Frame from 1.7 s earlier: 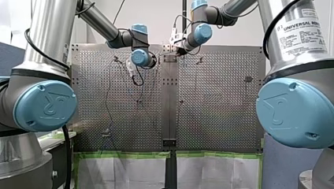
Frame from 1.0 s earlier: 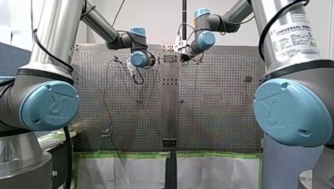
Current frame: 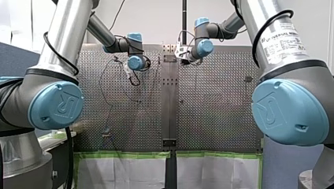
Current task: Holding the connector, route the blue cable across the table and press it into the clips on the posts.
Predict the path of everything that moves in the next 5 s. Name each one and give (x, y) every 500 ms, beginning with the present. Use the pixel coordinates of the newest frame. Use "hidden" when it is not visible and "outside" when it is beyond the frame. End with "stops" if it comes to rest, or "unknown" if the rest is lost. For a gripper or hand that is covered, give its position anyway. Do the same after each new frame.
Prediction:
robot's left gripper: (148, 62) (149, 65) (149, 67) (153, 59) (164, 46) (168, 50) (173, 54) (175, 57) (177, 60) (175, 60) (174, 63)
robot's right gripper: (182, 62) (183, 62) (183, 61) (184, 59) (187, 59) stops

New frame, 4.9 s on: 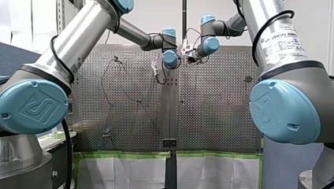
blue cable with connector: (131, 87) (131, 87) (131, 87) (132, 87) (132, 87) (133, 87) (135, 87) (137, 86) (138, 86) stops
robot's left gripper: (174, 63) (172, 62) (171, 62) (169, 65) (168, 64) (166, 72) (166, 80) (168, 96) (166, 109) (174, 102) (175, 106)
robot's right gripper: (189, 60) (189, 60) (189, 60) (188, 62) (187, 71) (189, 80) (192, 90) (194, 96) (196, 97) (198, 98) (199, 103)

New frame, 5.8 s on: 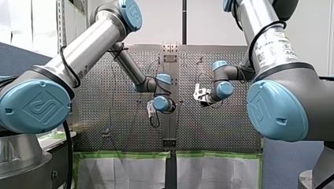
robot's left gripper: (173, 106) (170, 99) (171, 100) (172, 103) (180, 102) (190, 95) (196, 101) (199, 96) (197, 95) (195, 97) (197, 103)
robot's right gripper: (202, 103) (205, 100) (206, 99) (207, 99) (210, 99) (209, 99) (211, 99) (213, 99) stops

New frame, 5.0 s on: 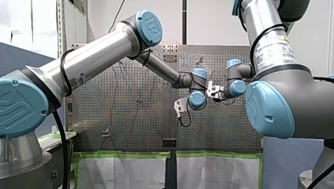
robot's left gripper: (197, 103) (196, 110) (197, 100) (195, 106) (195, 107) (195, 103) (195, 87) (193, 81) (195, 67) (195, 61) (195, 61)
robot's right gripper: (214, 99) (214, 99) (213, 99) (213, 99) (213, 99) (213, 96) (213, 81) (213, 69) (212, 60) (212, 56) (213, 59)

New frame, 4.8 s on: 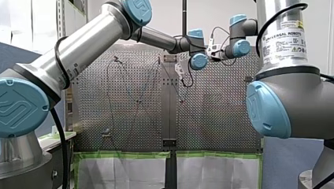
robot's left gripper: (195, 62) (193, 61) (193, 62) (191, 67) (192, 71) (193, 71) (202, 61) (209, 49) (206, 47) (204, 55) (202, 64)

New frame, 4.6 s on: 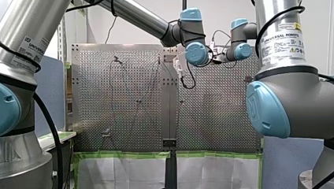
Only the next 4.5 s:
robot's left gripper: (204, 57) (201, 66) (196, 75) (190, 86) (181, 98) (163, 108) (150, 111) (147, 111) stops

